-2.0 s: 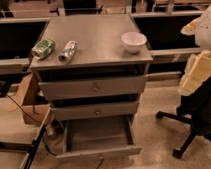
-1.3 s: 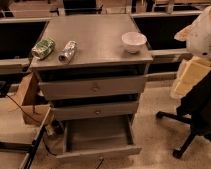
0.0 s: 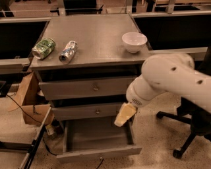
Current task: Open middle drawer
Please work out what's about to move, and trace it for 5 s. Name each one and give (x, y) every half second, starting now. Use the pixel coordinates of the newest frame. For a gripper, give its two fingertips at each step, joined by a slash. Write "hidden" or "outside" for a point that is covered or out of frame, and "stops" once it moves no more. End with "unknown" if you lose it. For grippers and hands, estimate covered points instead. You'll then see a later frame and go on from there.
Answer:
robot gripper with yellow fingers: (117, 124)/(129, 90) (115, 124)/(127, 91) (112, 128)/(123, 96) (110, 131)/(120, 102) (109, 131)/(118, 103) (109, 132)/(117, 105) (108, 131)/(114, 105) (108, 130)/(112, 104) (109, 129)/(113, 103) stops

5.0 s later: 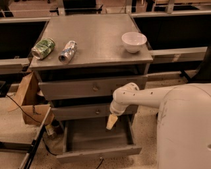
robot gripper with yellow fingers: (108, 128)/(112, 104) (108, 128)/(112, 104) (107, 126)/(111, 103) (106, 125)/(110, 103) (105, 121)/(109, 104) (105, 116)/(109, 106) (107, 110)/(108, 108) (107, 111)/(108, 108) stops

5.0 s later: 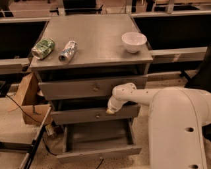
robot gripper with yellow fingers: (107, 112)/(109, 109) (108, 121)/(111, 107) (109, 124)/(112, 108) (110, 125)/(112, 110) (111, 126)/(113, 112) (112, 120)/(113, 116) (113, 118)/(113, 115) (113, 116)/(114, 113) (113, 114)/(114, 112) (113, 113)/(114, 111) (113, 113)/(114, 110)

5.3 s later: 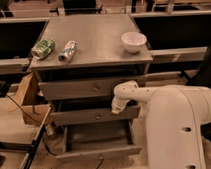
robot gripper with yellow fingers: (113, 112)/(114, 110) (113, 112)/(114, 109) (114, 112)/(115, 110) (115, 116)/(115, 110) (118, 125)/(117, 109) (120, 135)/(118, 108) (120, 136)/(118, 109) (119, 128)/(118, 113) (118, 122)/(118, 118) (118, 121)/(119, 118) (118, 119)/(119, 117)

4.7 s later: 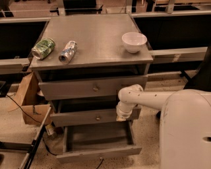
robot gripper with yellow fingers: (118, 120)/(119, 118) (118, 119)/(119, 117) (118, 119)/(119, 116) (118, 118)/(118, 115) (118, 122)/(117, 112) (118, 129)/(116, 109) (118, 136)/(114, 106) (117, 138)/(113, 107) (115, 138)/(112, 106) (112, 137)/(110, 106) (107, 135)/(106, 105)

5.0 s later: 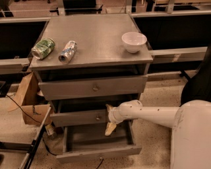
gray middle drawer with knob: (96, 112) (96, 112) (96, 112) (96, 112) (96, 112) (96, 113) (96, 113) (96, 114) (96, 115) (96, 116) (96, 117)
robot gripper with yellow fingers: (107, 135)/(106, 105) (110, 135)/(110, 105) (114, 133)/(114, 104) (114, 130)/(114, 104) (114, 124)/(114, 105) (114, 118)/(115, 108) (114, 119)/(115, 109) (115, 120)/(115, 110) (115, 121)/(115, 112) (115, 122)/(115, 113) (115, 124)/(115, 115)

